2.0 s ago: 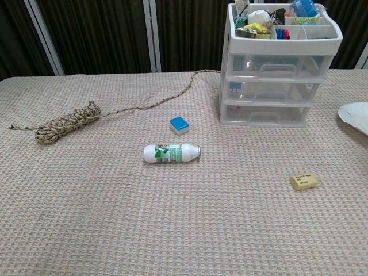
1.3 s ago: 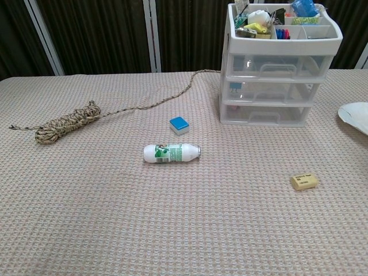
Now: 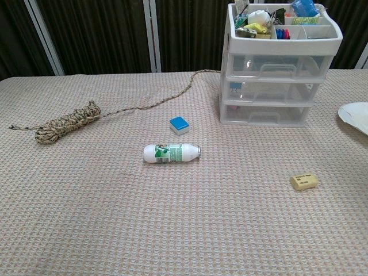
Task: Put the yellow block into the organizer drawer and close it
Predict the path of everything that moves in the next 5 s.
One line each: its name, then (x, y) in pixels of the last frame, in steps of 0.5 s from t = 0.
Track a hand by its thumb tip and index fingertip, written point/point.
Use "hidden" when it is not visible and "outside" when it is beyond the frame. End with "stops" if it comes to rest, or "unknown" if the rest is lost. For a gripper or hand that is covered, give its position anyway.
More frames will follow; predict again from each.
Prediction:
right robot hand: outside (339, 75)/(337, 37) (306, 70)/(301, 62) (283, 75)/(286, 74) (272, 74)/(276, 73) (269, 69)/(273, 69) (262, 67)/(267, 70) (257, 64)/(263, 69) (253, 65)/(258, 70) (249, 67)/(254, 72) (251, 72)/(255, 77)

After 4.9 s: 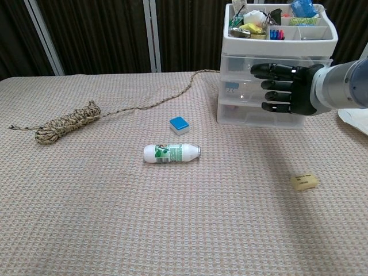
clear plastic drawer: (271, 64) (273, 68) (275, 68) (275, 68) (275, 68) (275, 68) (275, 68) (277, 72) (279, 77) (279, 80) (279, 80)
right robot hand: (251, 70)/(255, 75) (250, 78)/(254, 81) (250, 81)/(253, 81) (265, 73)/(270, 51) (287, 87)/(287, 53) (292, 88)/(292, 55) (291, 90)/(290, 67) (297, 89)/(292, 74) (303, 92)/(295, 78) (310, 89)/(302, 67) (323, 82)/(318, 35)

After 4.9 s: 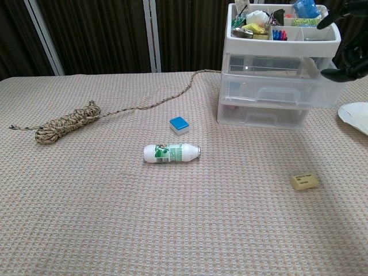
yellow block: (304, 182) (304, 182) (304, 182) (304, 182) (304, 182) (304, 182) (304, 181) (301, 178) (319, 163) (341, 96) (337, 52)
right robot hand: (322, 72)/(319, 28) (326, 145)/(314, 82) (305, 175)/(293, 126) (305, 187)/(296, 150) (306, 188)/(301, 160) (306, 188)/(302, 166) (306, 188)/(303, 170) (303, 186)/(301, 169) (320, 171)/(320, 154) (341, 106)/(345, 87) (336, 62)/(342, 44)

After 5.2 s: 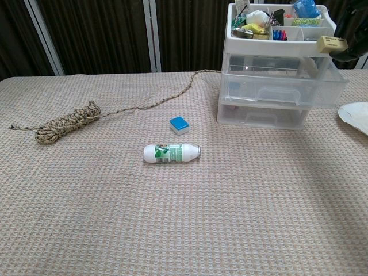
yellow block: (332, 45) (313, 82) (315, 93) (315, 93) hidden hidden hidden hidden hidden hidden hidden
clear plastic drawer: (279, 80) (279, 80) (279, 81) (279, 81) (279, 81) (279, 81) (279, 80) (278, 73) (276, 68) (274, 63) (274, 63)
right robot hand: (331, 55)/(337, 37) (325, 64)/(327, 39) (320, 60)/(319, 28) (309, 92)/(288, 39) (310, 151)/(266, 91) (305, 159)/(260, 103) (302, 162)/(258, 107) (302, 151)/(262, 97) (299, 141)/(262, 89) (295, 129)/(261, 76) (293, 130)/(262, 71)

